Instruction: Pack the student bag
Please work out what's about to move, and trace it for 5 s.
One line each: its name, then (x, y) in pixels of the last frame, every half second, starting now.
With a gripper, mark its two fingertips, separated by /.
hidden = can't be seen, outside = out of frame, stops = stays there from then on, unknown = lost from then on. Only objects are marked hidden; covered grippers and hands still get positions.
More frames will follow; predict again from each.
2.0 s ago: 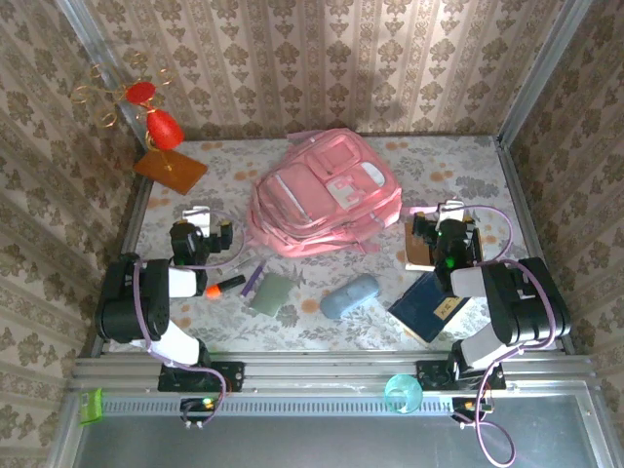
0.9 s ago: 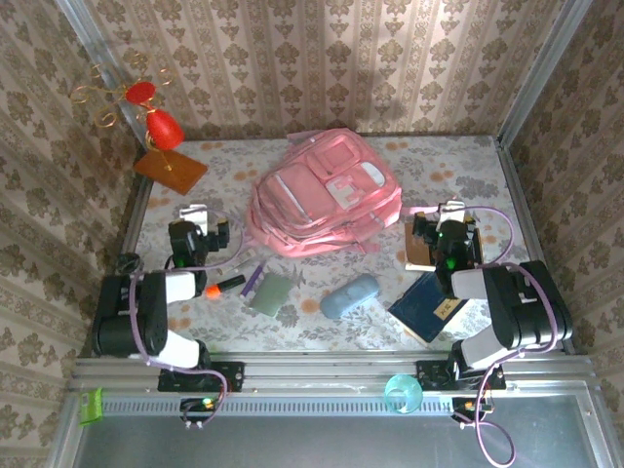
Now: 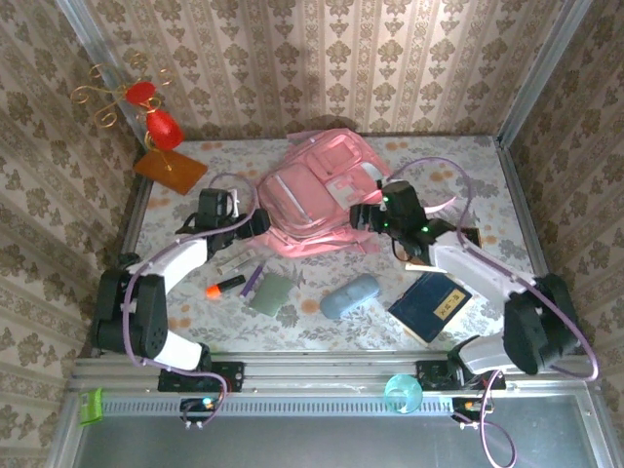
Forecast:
pink backpack: (325, 194) (336, 190) (336, 189) (335, 189) (333, 189) (328, 190) (323, 188) stops
robot's left gripper: (240, 224)/(265, 217) (272, 223)/(282, 221) (276, 218)/(276, 218) (273, 216)/(274, 216) (272, 215)/(272, 215) (242, 214)/(263, 211) (302, 246)/(315, 250) (329, 253)/(339, 256) (328, 246)/(339, 250) (330, 245)/(333, 246) (329, 245)/(330, 245)
robot's right gripper: (358, 211)/(387, 211) (349, 228)/(372, 227) (382, 238)/(399, 237) (371, 243)/(384, 241) (371, 244)/(372, 244) (353, 247)/(353, 247) (345, 247)/(345, 247) (341, 246)/(341, 246) (341, 243)/(341, 243) stops

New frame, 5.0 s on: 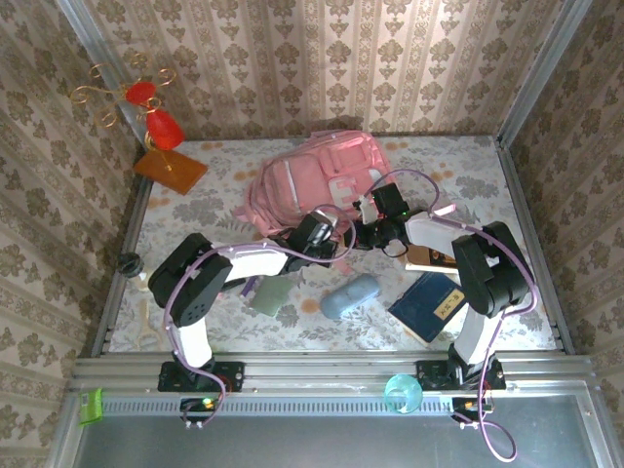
pink backpack: (318, 187) (321, 187) (331, 187) (339, 190) (343, 193) (343, 194) (344, 195) stops
robot's left gripper: (329, 245)/(330, 245) (320, 244)/(321, 244) (299, 243)/(299, 243) (305, 249)/(305, 249) (313, 250)/(314, 251) (314, 252)/(315, 253) (297, 243)/(298, 244) (295, 246)/(296, 246) (309, 253)/(309, 253) (310, 253)/(310, 254) (299, 248)/(299, 248)
robot's right gripper: (345, 244)/(346, 244) (353, 244)/(353, 244) (368, 244)/(369, 244) (374, 236)/(384, 237) (349, 240)/(371, 256) (350, 236)/(358, 246) (371, 236)/(372, 236) (382, 226)/(387, 229) (366, 241)/(383, 252) (363, 246)/(376, 256) (384, 241)/(384, 241)

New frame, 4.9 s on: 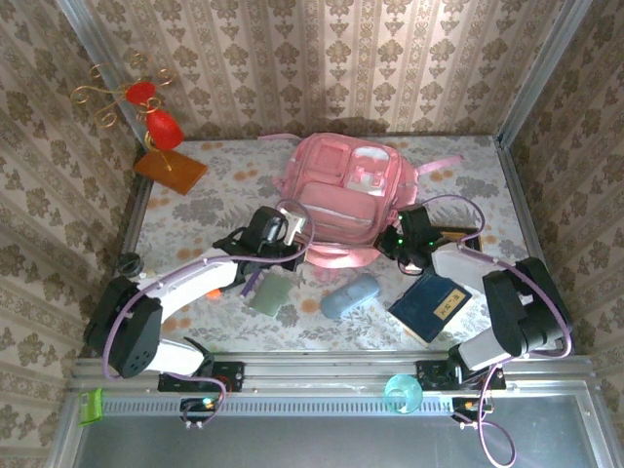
robot's left gripper: (303, 250)/(303, 250) (298, 247)/(298, 247) (313, 252)/(314, 252) (315, 251)/(315, 251) (304, 245)/(304, 245) (294, 237)/(294, 238) (306, 241)/(306, 241) (307, 241)/(308, 241) (306, 242)/(306, 242) (292, 233)/(292, 233) (280, 230)/(280, 230)
robot's right gripper: (379, 243)/(379, 244) (398, 228)/(399, 228) (390, 237)/(408, 250) (384, 247)/(389, 250) (409, 227)/(409, 227) (414, 218)/(415, 218) (409, 218)/(425, 229) (388, 250)/(413, 268) (389, 247)/(397, 254) (402, 233)/(403, 234) (400, 230)/(400, 230)

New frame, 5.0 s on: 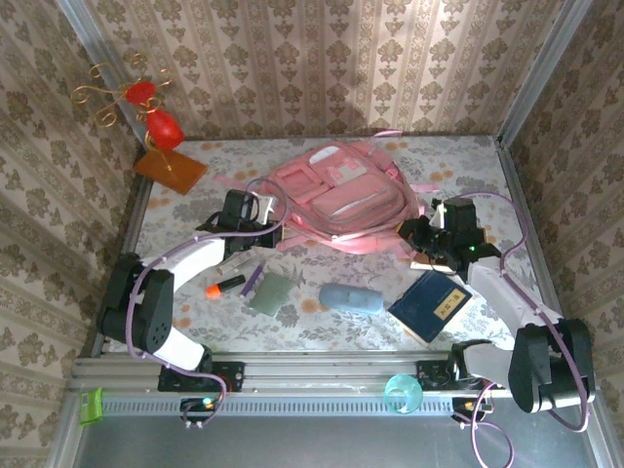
pink backpack: (340, 197) (335, 198) (333, 199) (332, 199) (331, 199) (329, 197) (319, 193) (312, 191) (304, 190) stops
robot's left gripper: (280, 230)/(280, 230) (255, 222)/(276, 224) (333, 224)/(347, 241) (349, 237)/(355, 247) (354, 242)/(354, 243) (333, 204)/(333, 204) (315, 196)/(316, 196) (316, 201)/(316, 201) (307, 210)/(328, 221) (389, 211)/(409, 225) (405, 209)/(425, 220)
robot's right gripper: (400, 230)/(400, 230) (383, 234)/(384, 234) (382, 238)/(383, 238) (382, 238)/(383, 238) (383, 238)/(384, 238) (378, 242)/(379, 243) (379, 240)/(401, 246) (399, 246)/(432, 251) (444, 235)/(475, 253) (453, 249)/(477, 275) (453, 233)/(475, 257)

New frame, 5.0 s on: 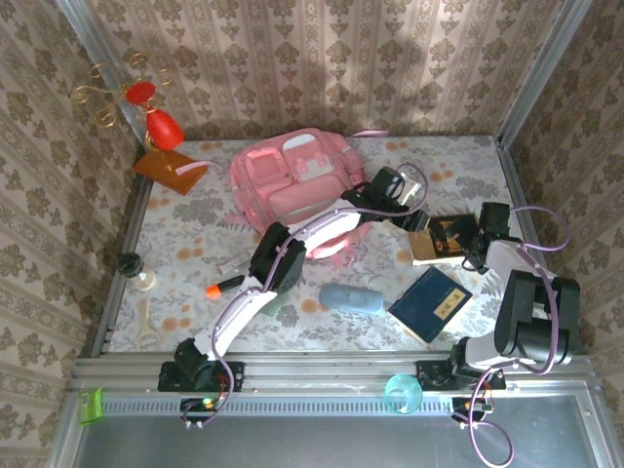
brown and black book: (445, 239) (428, 233) (419, 231) (415, 232) (413, 231) (412, 230) (412, 222) (381, 191) (370, 184) (366, 190) (359, 184)
robot's left gripper: (405, 209)/(425, 220) (402, 220)/(415, 226) (381, 236)/(395, 241) (381, 235)/(395, 240) (381, 235)/(395, 239) (381, 235)/(395, 239) (378, 223)/(395, 228) (348, 176)/(363, 175) (359, 177)/(364, 174) (356, 179)/(358, 178) (351, 174)/(352, 174)
robot's right gripper: (453, 233)/(475, 258) (449, 227)/(465, 248) (422, 216)/(443, 233) (420, 232)/(433, 242) (421, 225)/(432, 233) (424, 229)/(431, 233) (426, 220)/(428, 222) (401, 190)/(402, 190) (385, 188)/(386, 188) (387, 193)/(402, 196) (367, 196)/(381, 196)

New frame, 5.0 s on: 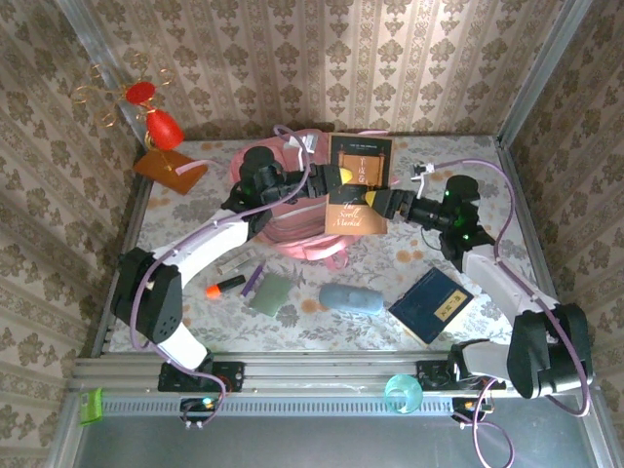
brown and black book: (359, 184) (356, 180) (381, 190) (396, 197) (396, 198) (395, 201) (388, 211) (375, 225) (368, 237) (344, 251) (332, 221)
robot's left gripper: (351, 174)/(352, 174) (342, 170)/(343, 169) (315, 198)/(331, 201) (314, 232)/(326, 242) (315, 227)/(324, 234) (319, 231)/(322, 233) (318, 221)/(319, 222) (310, 198)/(311, 198) (310, 194)/(311, 194) (311, 194)/(312, 194) (310, 200)/(317, 204)
robot's right gripper: (367, 196)/(380, 196) (368, 184)/(370, 184) (397, 184)/(398, 186) (409, 197)/(410, 200) (408, 198)/(410, 200) (408, 199)/(410, 201) (401, 211)/(403, 213) (371, 233)/(373, 236) (379, 235)/(380, 237) (355, 245)/(356, 248) (346, 221)/(346, 224)

